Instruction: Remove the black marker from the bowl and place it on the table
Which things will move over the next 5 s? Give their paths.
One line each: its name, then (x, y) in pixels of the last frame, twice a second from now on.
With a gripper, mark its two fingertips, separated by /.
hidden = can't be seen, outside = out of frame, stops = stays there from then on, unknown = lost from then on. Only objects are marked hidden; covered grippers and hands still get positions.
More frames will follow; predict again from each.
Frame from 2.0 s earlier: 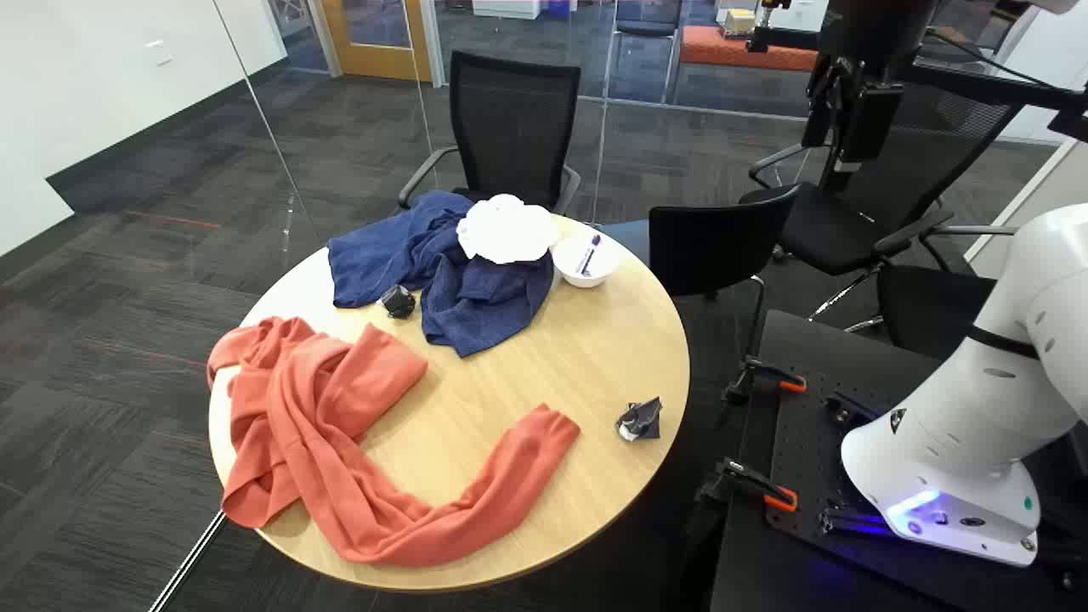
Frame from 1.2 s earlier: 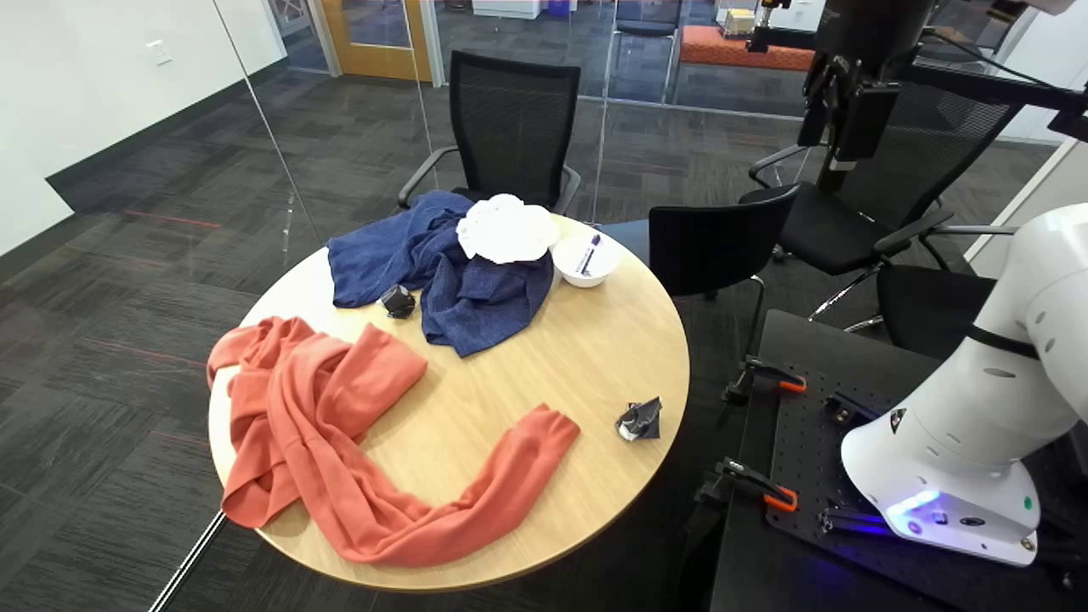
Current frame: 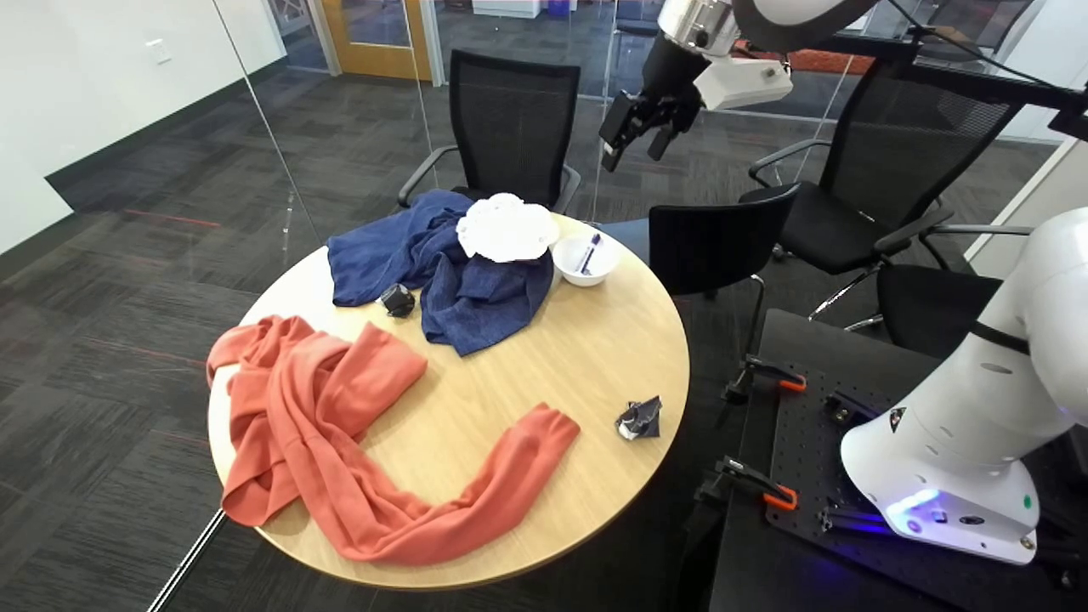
gripper: (650, 155)/(609, 166) (638, 175)/(590, 179) (641, 175)/(591, 173) (632, 188)/(584, 180) (628, 211)/(584, 202) (618, 231)/(577, 223) (614, 239)/(574, 230) (618, 239)/(578, 231) (615, 245)/(577, 237) (607, 252)/(572, 246) (603, 255)/(573, 249)

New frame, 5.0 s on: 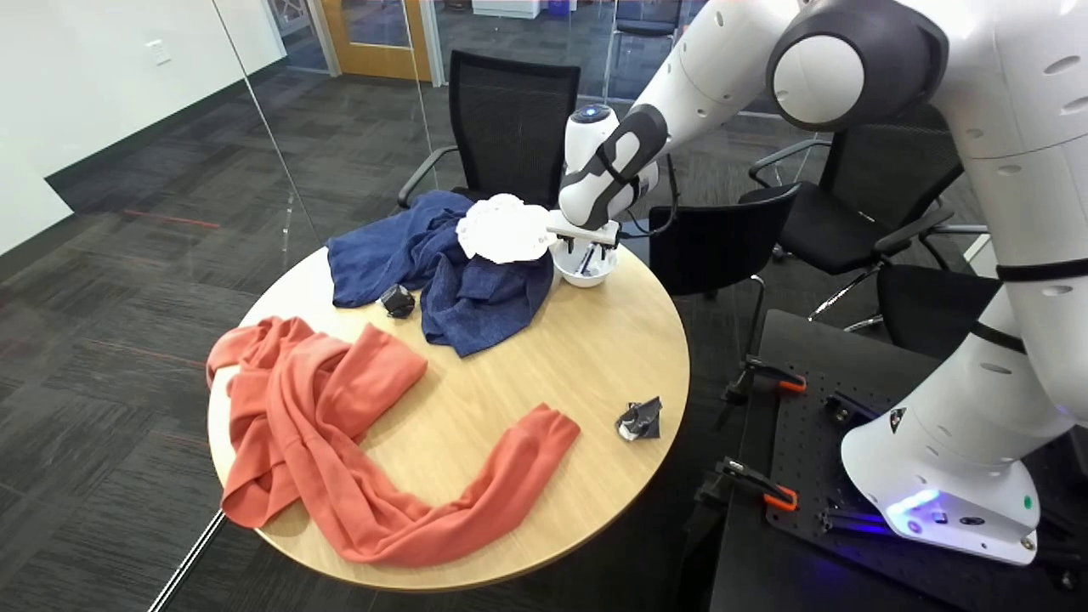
black marker: (588, 255) (586, 256) (583, 252) (583, 242) (576, 262) (564, 293) (549, 325) (540, 341) (532, 346) (523, 358) (521, 369)
gripper: (603, 255)/(573, 249) (596, 256)/(584, 254) (593, 245)/(585, 243) (594, 227)/(586, 224) (582, 244)/(573, 243) (565, 278)/(555, 279) (548, 317)/(538, 319) (539, 330)/(530, 333) (533, 335)/(523, 337) (525, 351)/(515, 351) (524, 359)/(515, 360)

